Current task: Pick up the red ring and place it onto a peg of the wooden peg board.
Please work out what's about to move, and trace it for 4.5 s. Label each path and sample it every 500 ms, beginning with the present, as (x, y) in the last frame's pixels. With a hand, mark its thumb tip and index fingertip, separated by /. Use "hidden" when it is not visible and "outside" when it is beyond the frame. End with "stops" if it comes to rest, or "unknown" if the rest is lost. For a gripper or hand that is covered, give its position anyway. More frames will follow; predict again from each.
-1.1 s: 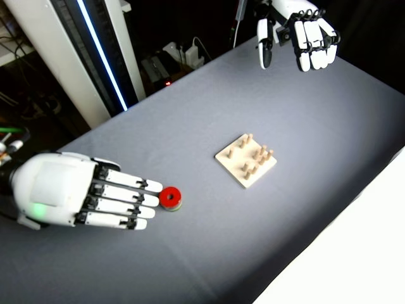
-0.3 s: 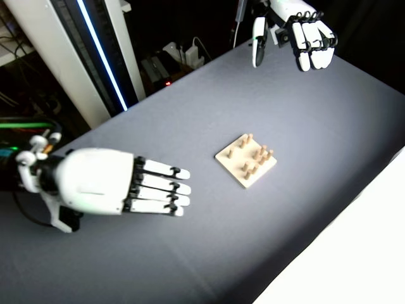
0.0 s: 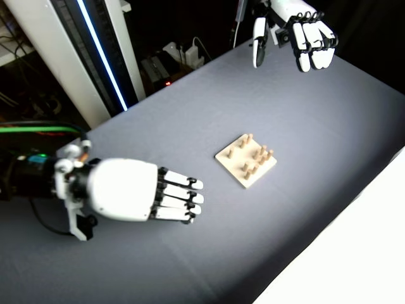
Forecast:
left hand: (156, 179)/(202, 186) (161, 187)/(196, 195) (160, 192)/(185, 199) (161, 193)/(180, 198) (186, 169)/(204, 172) (209, 151)/(226, 152) (220, 146)/(236, 148) (227, 142)/(243, 145) (231, 142)/(249, 143) (235, 141)/(254, 142)

